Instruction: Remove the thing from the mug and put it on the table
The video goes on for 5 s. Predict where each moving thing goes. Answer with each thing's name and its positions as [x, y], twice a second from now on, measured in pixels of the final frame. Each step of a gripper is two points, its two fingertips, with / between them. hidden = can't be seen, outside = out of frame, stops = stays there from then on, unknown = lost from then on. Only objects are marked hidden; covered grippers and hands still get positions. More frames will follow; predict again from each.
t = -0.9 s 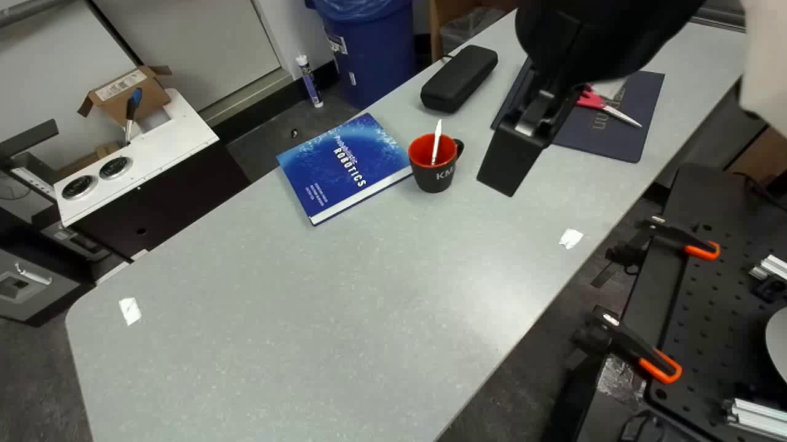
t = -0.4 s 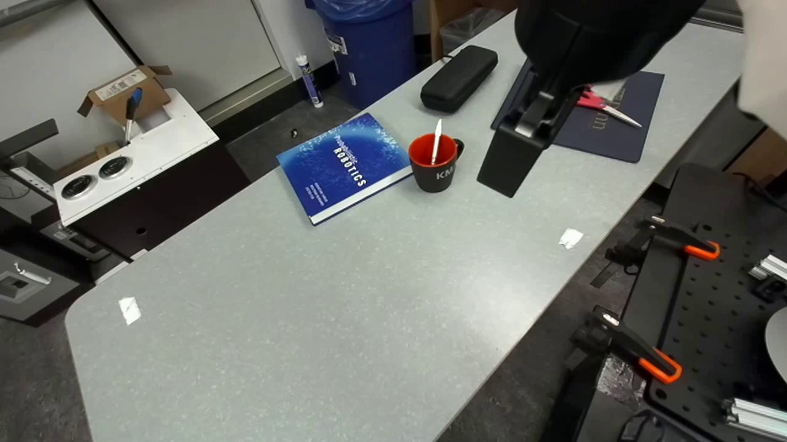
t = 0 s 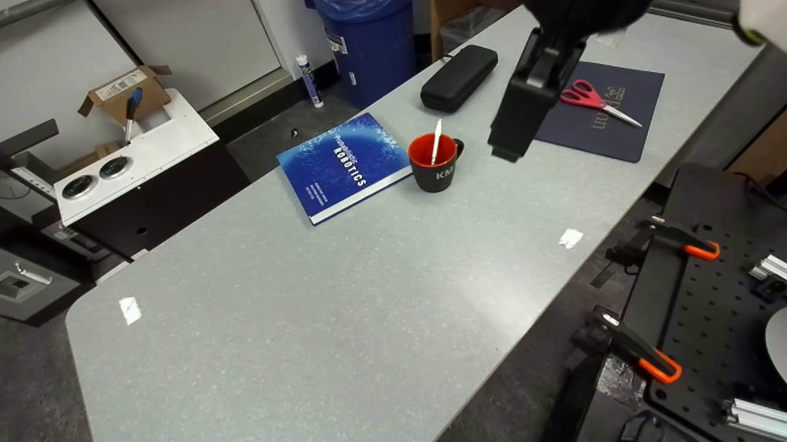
gripper: [542, 86]/[506, 155] [520, 44]/[486, 92] [512, 51]/[478, 94] [514, 54]/[475, 89] [489, 79]/[447, 104] [480, 84]/[439, 108] [472, 97]/[429, 117] [461, 108]/[419, 125] [453, 116]/[413, 131] [442, 123]/[426, 129] [432, 111]/[427, 113]

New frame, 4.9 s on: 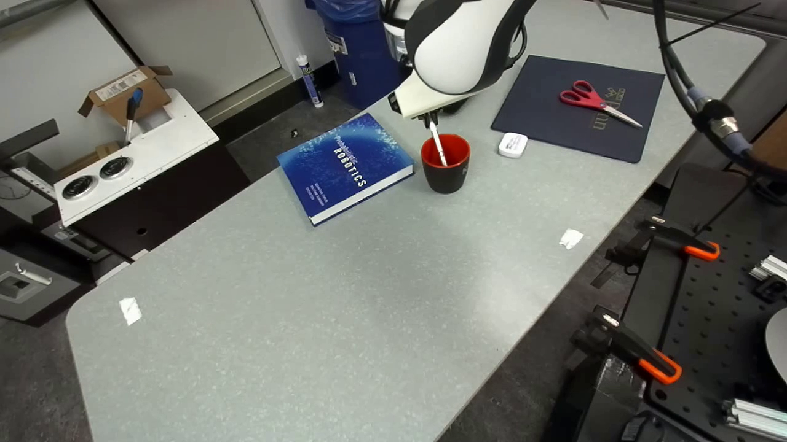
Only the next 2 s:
silver-white pen: [439, 147] [435, 172] [432, 196] [428, 220] [425, 222]
gripper: [434, 120]/[429, 122] [433, 80]/[428, 82] [416, 163]/[411, 165] [409, 191]/[402, 197] [400, 171]/[374, 194]

